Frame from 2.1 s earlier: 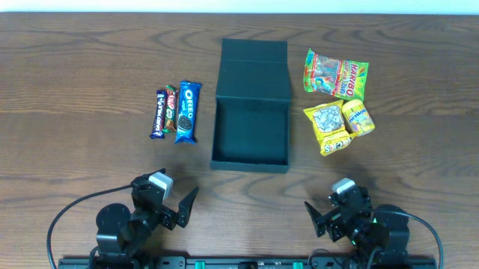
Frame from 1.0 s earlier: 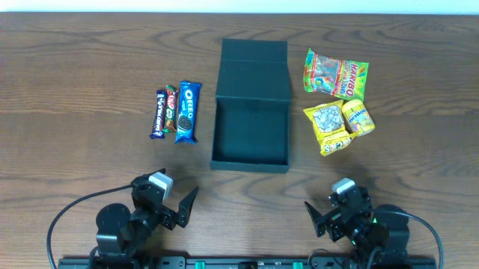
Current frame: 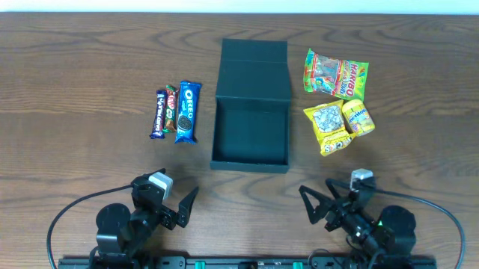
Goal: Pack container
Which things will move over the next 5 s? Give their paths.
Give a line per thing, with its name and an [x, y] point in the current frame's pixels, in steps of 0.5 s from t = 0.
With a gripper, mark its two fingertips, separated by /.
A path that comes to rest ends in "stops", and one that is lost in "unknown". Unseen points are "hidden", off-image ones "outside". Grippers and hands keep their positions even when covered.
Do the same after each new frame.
Haribo candy bag: [335, 75] [335, 75] [335, 75] [335, 75] [332, 74] [323, 72] [322, 71] [321, 71] [291, 85] [247, 114] [246, 134]
right gripper: [301, 187]/[328, 180] [324, 118]/[350, 116] [322, 56]/[333, 36] [314, 77]/[317, 54] [313, 79]/[315, 60] [306, 79]/[308, 60] [310, 77]/[311, 63] [313, 75]/[314, 62] [289, 88]/[290, 76] [246, 115]/[249, 104] [238, 131]/[243, 121]

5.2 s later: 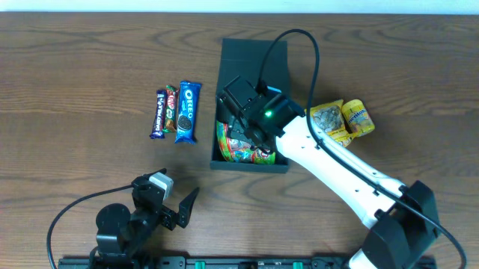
left gripper: [164, 170]/[198, 188] [164, 170]/[198, 188] [164, 170]/[198, 188] [164, 170]/[198, 188] [164, 170]/[198, 188] [170, 162]/[201, 176] [177, 154]/[203, 165] [173, 137]/[199, 145] [169, 120]/[196, 125] [172, 119]/[196, 124] [175, 118]/[196, 122]
right gripper: [234, 137]/[240, 128] [236, 140]/[242, 128] [235, 147]/[239, 131] [254, 153]/[255, 133] [274, 158]/[271, 134] [281, 168]/[277, 144] [289, 178]/[282, 153] stops

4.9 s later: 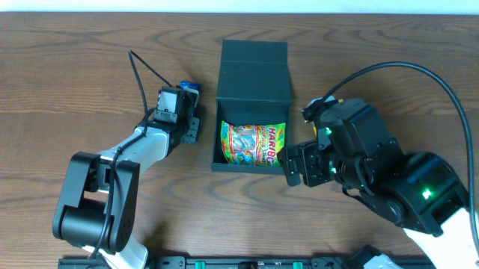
blue Oreo pack: [187, 112] [189, 114] [235, 91] [261, 119] [257, 120] [253, 119] stops
yellow candy bag: [330, 127] [330, 127] [330, 127] [330, 127] [330, 127] [330, 127] [330, 127] [330, 127] [330, 128] [331, 129] [318, 125]
left gripper: [174, 118]/[196, 123] [178, 117]/[194, 120] [220, 98]/[232, 110] [246, 113]/[248, 131] [247, 109]/[249, 129] [188, 91]/[215, 117] [149, 97]/[187, 110] [151, 108]/[185, 112] stops
right gripper: [288, 176]/[281, 152] [297, 174]/[291, 149] [350, 218]/[338, 171] [355, 223]/[344, 175] [355, 223]/[344, 175] [356, 224]/[344, 177] [353, 219]/[344, 174] [331, 177]/[329, 144] [319, 145]/[324, 125] [320, 136]/[330, 124] [313, 134]/[320, 122]

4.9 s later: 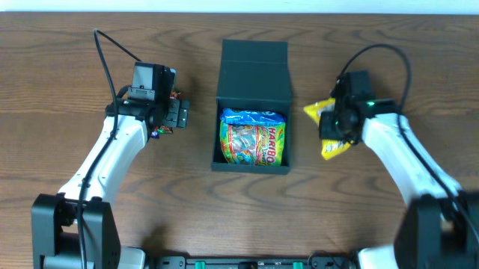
yellow candy bag: [331, 126] [284, 120] [265, 132] [266, 138] stops
yellow Mentos bottle: hidden hidden [356, 119] [356, 119] hidden [356, 119] [358, 117] [341, 115] [277, 100] [243, 138] [237, 140]
left gripper: [152, 111]/[186, 114] [152, 112]/[186, 115] [152, 113]/[186, 116] [152, 114]/[186, 116] [152, 114]/[186, 117] [152, 115]/[186, 117] [152, 115]/[186, 117] [152, 118]/[186, 120] stops
right gripper: [323, 132]/[331, 122] [287, 139]/[289, 123] [262, 138]/[267, 123] [261, 135]/[268, 115] [321, 111]/[325, 86] [353, 117]/[355, 95] [348, 119]/[365, 111] [332, 115]/[349, 109] [270, 109]/[287, 102] [235, 136]/[253, 133] [250, 133]/[265, 119]

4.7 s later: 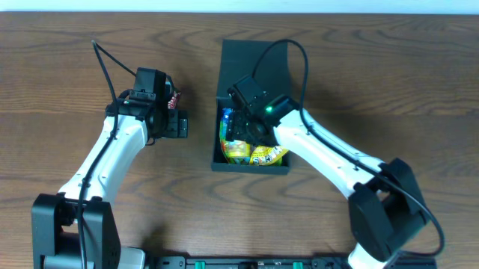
red and green chocolate bar: [171, 110] [171, 110] [171, 110] [171, 110] [171, 110] [172, 110] [173, 111] [186, 113] [199, 116] [210, 119] [214, 126]
left gripper: [152, 120]/[186, 123] [152, 118]/[186, 120] [155, 111]/[187, 115] [160, 110]/[184, 115] [163, 111]/[183, 116] [166, 113]/[183, 116] [168, 114]/[183, 117] [180, 117]/[194, 120] [193, 119]/[206, 123] [200, 121]/[213, 125] [180, 118]/[198, 122]
right gripper: [228, 136]/[251, 133] [269, 130]/[276, 106] [282, 133]/[287, 101] [284, 135]/[289, 103] [285, 136]/[290, 104] [285, 137]/[290, 104] [286, 137]/[290, 105] [300, 136]/[305, 104] [313, 135]/[320, 104] [324, 135]/[332, 104] [323, 135]/[331, 104]

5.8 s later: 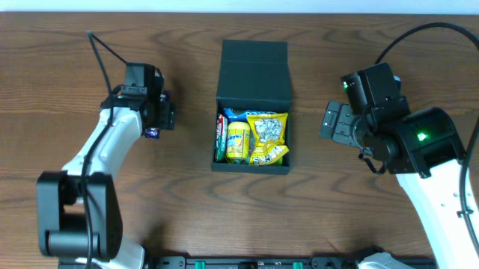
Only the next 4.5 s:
purple Dairy Milk bar: [157, 114] [159, 115] [164, 115] [168, 116] hidden hidden [249, 110] [249, 110] [246, 109] [243, 107]
left gripper: [148, 114]/[174, 117] [154, 117]/[172, 121] [158, 118]/[170, 121] [175, 116]/[185, 122] [210, 112]/[214, 123] [244, 108]/[243, 124] [224, 104]/[219, 128] [207, 108]/[204, 123] [205, 110]/[205, 115] [209, 108]/[209, 113]
right gripper: [323, 136]/[330, 105] [322, 136]/[330, 105] [324, 136]/[331, 105] [334, 138]/[342, 107] [350, 146]/[361, 115] [366, 154]/[380, 123] [331, 130]/[342, 104] [300, 110]/[303, 99] [291, 101]/[291, 96] [286, 90]/[286, 84]

